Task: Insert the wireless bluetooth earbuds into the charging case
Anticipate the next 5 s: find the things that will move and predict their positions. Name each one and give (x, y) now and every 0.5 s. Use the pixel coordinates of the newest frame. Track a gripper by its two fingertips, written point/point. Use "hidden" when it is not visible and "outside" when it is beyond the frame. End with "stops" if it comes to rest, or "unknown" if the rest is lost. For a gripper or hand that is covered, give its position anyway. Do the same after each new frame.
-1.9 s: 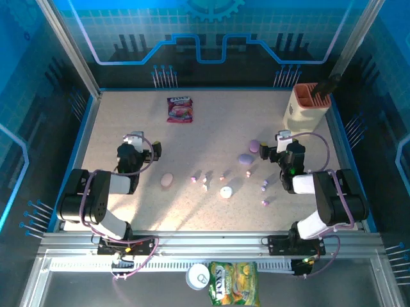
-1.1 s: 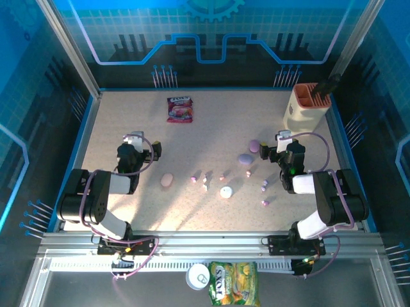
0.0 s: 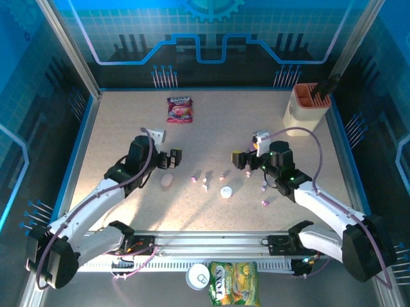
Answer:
pink earbud charging case: (167, 180) hidden hidden hidden hidden (205, 168) (211, 166) (217, 164) (222, 161) (227, 159) (231, 156)
robot's left gripper: (155, 146)/(178, 151) (156, 176)/(178, 179) (160, 181)/(176, 184) (164, 181)/(173, 184) (190, 168)/(196, 173) (200, 169)/(205, 175) (207, 166)/(211, 173) (208, 166)/(212, 173) (209, 155)/(219, 173) (222, 150)/(228, 169) (232, 148)/(236, 166)
robot's right gripper: (235, 152)/(254, 145) (212, 173)/(228, 165) (211, 172)/(227, 165) (218, 163)/(234, 162) (219, 163)/(231, 166) (217, 164)/(227, 170) (214, 161)/(217, 170) (216, 163)/(216, 166) (224, 158)/(224, 161) (233, 153)/(233, 156) (235, 154)/(235, 157)

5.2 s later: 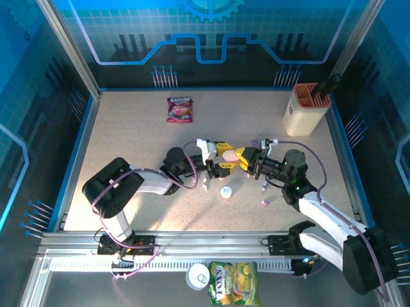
pink earbud charging case: (231, 155) (232, 153) (233, 153) (230, 156) (226, 162) (225, 162) (224, 164) (224, 162) (224, 163) (224, 163) (227, 157)
robot's left gripper: (234, 150)/(237, 164) (235, 151)/(237, 162) (235, 152)/(237, 160) (231, 155)/(232, 163) (228, 161)/(229, 169) (228, 162)/(228, 170) (227, 164)/(228, 172) (227, 165)/(228, 173) (227, 167)/(227, 175) (227, 166)/(227, 175) (227, 162)/(227, 177)
robot's right gripper: (236, 153)/(236, 156) (238, 151)/(237, 154) (238, 149)/(238, 153) (246, 147)/(253, 150) (233, 174)/(243, 154) (232, 168)/(243, 149) (232, 160)/(245, 142) (231, 156)/(241, 143) (229, 158)/(232, 152) (230, 156)/(230, 156) (233, 151)/(233, 151)

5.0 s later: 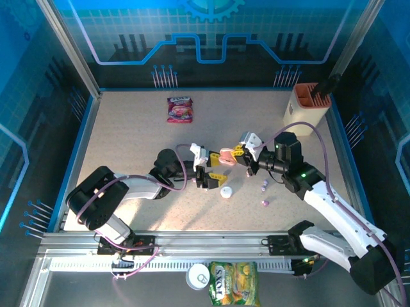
pink earbud charging case: (227, 157) (227, 159) (226, 159) (225, 158) (224, 157) (219, 155) stops
robot's left gripper: (227, 162)/(227, 177) (227, 161)/(228, 176) (228, 160)/(228, 173) (228, 162)/(228, 171) (226, 160)/(227, 168) (220, 157)/(222, 165) stops
robot's right gripper: (233, 151)/(233, 151) (233, 151)/(233, 151) (232, 152)/(232, 152) (231, 153)/(231, 153) (230, 159)/(239, 142) (250, 150)/(261, 148) (248, 167)/(257, 169) (246, 166)/(254, 169) (244, 168)/(252, 170) (243, 168)/(251, 171) (243, 171)/(249, 173)

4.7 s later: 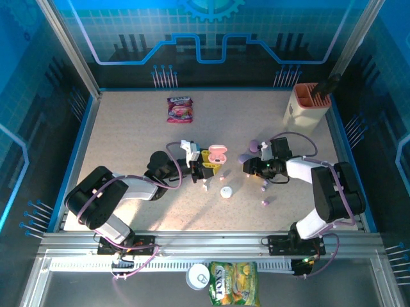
pink earbud: (249, 174) hidden hidden (243, 173) (243, 175) (242, 176) (241, 177) (240, 178) hidden hidden hidden
robot's right gripper: (243, 169)/(251, 172) (244, 172)/(248, 174) (242, 173)/(247, 174) (240, 167)/(245, 168) (240, 170)/(245, 171) (241, 173)/(243, 173) (239, 174)/(243, 176) (237, 176)/(241, 178) stops

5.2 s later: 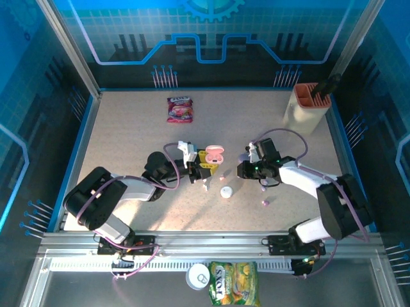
pink earbud charging case: (215, 155) (214, 154) (214, 155) (213, 155) (213, 155) (213, 153) (211, 150) (209, 149) (206, 149) stops
pink earbud: hidden hidden hidden (228, 154) (217, 154) (216, 155) (215, 153) (213, 152) (210, 152) stops
robot's left gripper: (216, 157)/(218, 165) (216, 157)/(217, 165) (216, 157)/(217, 165) (215, 158)/(217, 165) (215, 157)/(217, 165) (216, 156)/(217, 163) (215, 155)/(217, 163) (209, 150)/(211, 157) stops
robot's right gripper: (238, 172)/(241, 172) (250, 172)/(253, 172) (246, 163)/(250, 163) (228, 154)/(231, 152) (219, 154)/(221, 152) (218, 156)/(221, 153) (218, 157)/(225, 150) (238, 152)/(246, 151) (218, 168)/(226, 168) (214, 170)/(221, 170) (217, 179)/(224, 179)

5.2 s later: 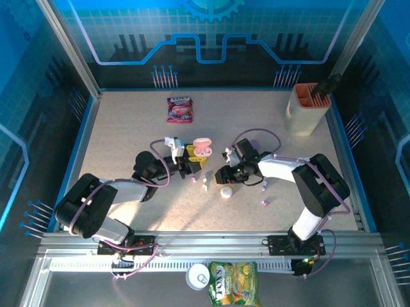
pink earbud charging case: (202, 147) (186, 138) (169, 129) (162, 125) (162, 126) (170, 129) (185, 134) (194, 137) (198, 139) stops
pink earbud: (207, 150) (191, 141) (174, 131) (168, 127) (168, 128) (176, 131) (190, 136) hidden hidden hidden hidden
robot's left gripper: (205, 150)/(207, 157) (175, 134)/(180, 139) (165, 129)/(170, 133) (164, 128)/(170, 133) (165, 129)/(170, 134) (167, 130)/(173, 135) (187, 136)/(191, 142) (198, 140)/(202, 147) stops
robot's right gripper: (217, 181)/(225, 180) (216, 176)/(224, 172) (215, 182)/(221, 177) (218, 183)/(222, 179) (219, 183)/(222, 181) (217, 177)/(220, 175) (205, 160)/(209, 159) (195, 148)/(199, 147) (193, 146)/(197, 145) (193, 144)/(196, 144) (193, 142)/(196, 141)

